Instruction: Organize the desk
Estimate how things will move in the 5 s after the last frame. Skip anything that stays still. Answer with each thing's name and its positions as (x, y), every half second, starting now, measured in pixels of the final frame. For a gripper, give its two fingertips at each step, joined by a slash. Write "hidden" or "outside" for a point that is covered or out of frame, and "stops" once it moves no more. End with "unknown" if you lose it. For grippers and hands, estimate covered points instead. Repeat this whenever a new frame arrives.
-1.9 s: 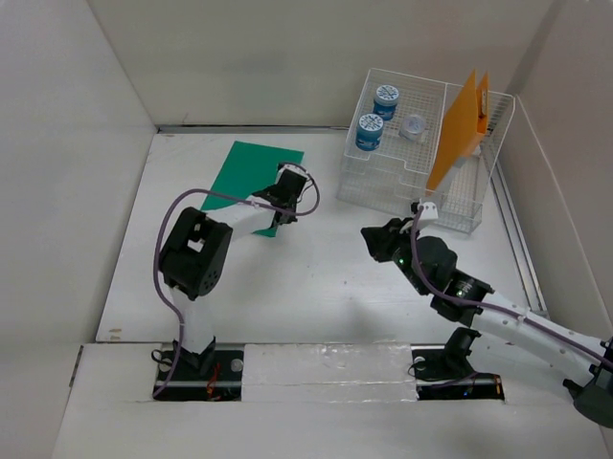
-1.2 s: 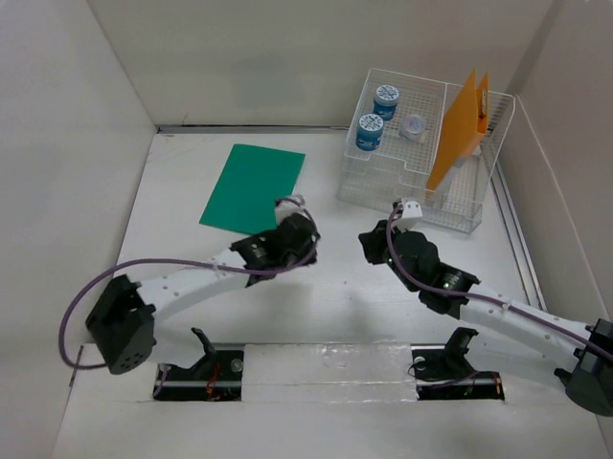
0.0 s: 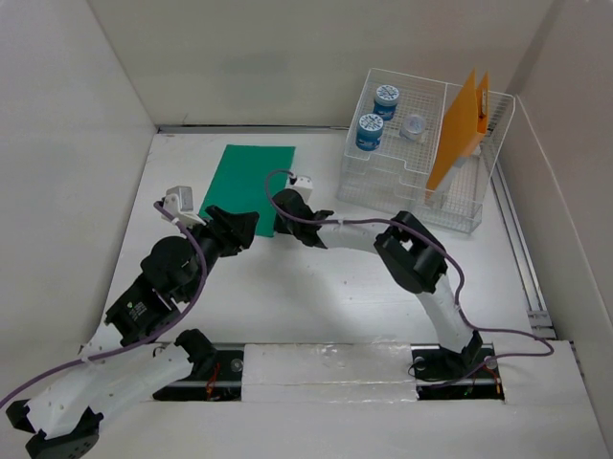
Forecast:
green folder: (247, 190) (272, 237) (291, 273) (291, 273) (283, 275) (283, 282) (313, 281) (317, 284) (318, 280) (317, 280) (335, 284)
robot's left gripper: (241, 216)/(257, 213) (252, 228)/(267, 224) (259, 261)/(271, 256) (243, 273)/(254, 266) (252, 277)/(258, 273) (254, 276)/(261, 271) (260, 257)/(279, 248) (263, 276)/(279, 268) (269, 281)/(281, 274) (270, 274)/(282, 267) (271, 282)/(289, 273)
robot's right gripper: (280, 221)/(280, 221) (316, 264)/(316, 264) (337, 264)/(359, 264) (320, 265)/(337, 261) (314, 267)/(326, 265) (316, 267)/(316, 267) (347, 248)/(347, 248) (358, 263)/(375, 264) (342, 266)/(354, 265) (347, 265)/(350, 265) (361, 249)/(362, 249)

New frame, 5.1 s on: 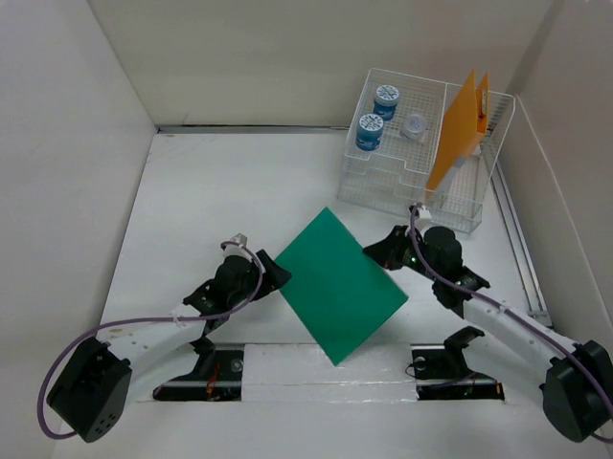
green folder: (337, 285) (336, 292) (317, 301) (295, 300) (297, 298) (313, 295) (320, 293) (316, 287) (310, 291) (308, 289) (354, 201)
robot's left gripper: (271, 282)/(289, 274) (276, 282)/(291, 275) (285, 277)/(287, 276) (291, 274)/(293, 274) (283, 269)/(301, 263) (264, 275)/(283, 266) (261, 288)/(280, 278) (267, 277)/(282, 270) (278, 275)/(293, 269) (287, 282)/(301, 276) (265, 236)/(287, 231)
robot's right gripper: (363, 249)/(364, 249) (364, 258)/(365, 258) (349, 296)/(355, 296) (328, 292)/(333, 293) (339, 280)/(339, 280) (363, 259)/(363, 259) (360, 283)/(378, 287) (346, 286)/(356, 286) (331, 306)/(338, 307) (329, 299)/(331, 299) (352, 233)/(355, 233)

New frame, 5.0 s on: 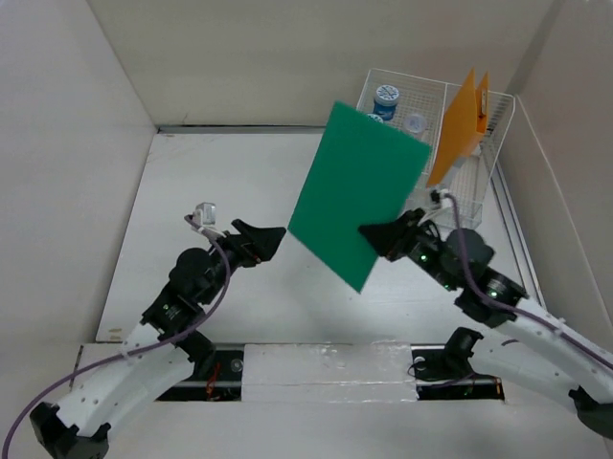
green folder: (357, 194) (516, 68) (554, 74) (537, 91) (525, 96) (514, 107) (508, 115) (510, 118) (502, 122) stops
robot's left gripper: (263, 233)/(285, 229) (268, 248)/(291, 245) (274, 254)/(295, 254) (278, 255)/(298, 256) (281, 254)/(301, 256) (282, 252)/(303, 254) stops
robot's right gripper: (359, 225)/(362, 225) (484, 115)/(490, 117) (553, 97)/(561, 100) (520, 133)/(526, 135) (512, 130)/(518, 131) (499, 143)/(503, 144) (494, 148)/(498, 149) (490, 151)/(494, 152) (486, 153)/(490, 154) stops

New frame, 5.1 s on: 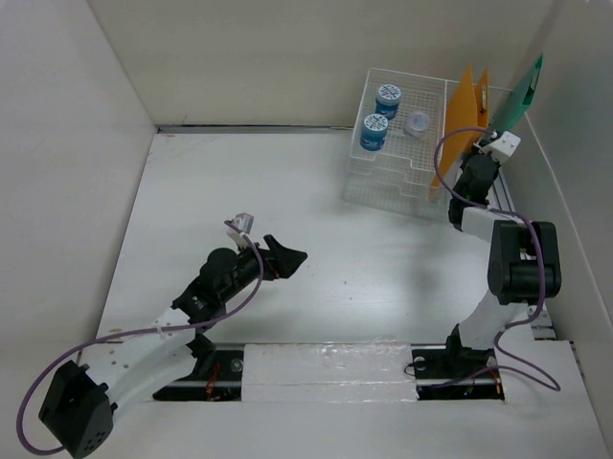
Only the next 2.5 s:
green folder: (504, 119) (507, 117) (512, 112) (503, 118) (492, 129) (491, 130)
robot's right gripper: (484, 149)/(488, 151) (494, 153)/(498, 155) (501, 146)/(505, 148) (492, 150)/(496, 152) (489, 146)/(508, 155) (510, 121)/(539, 143)

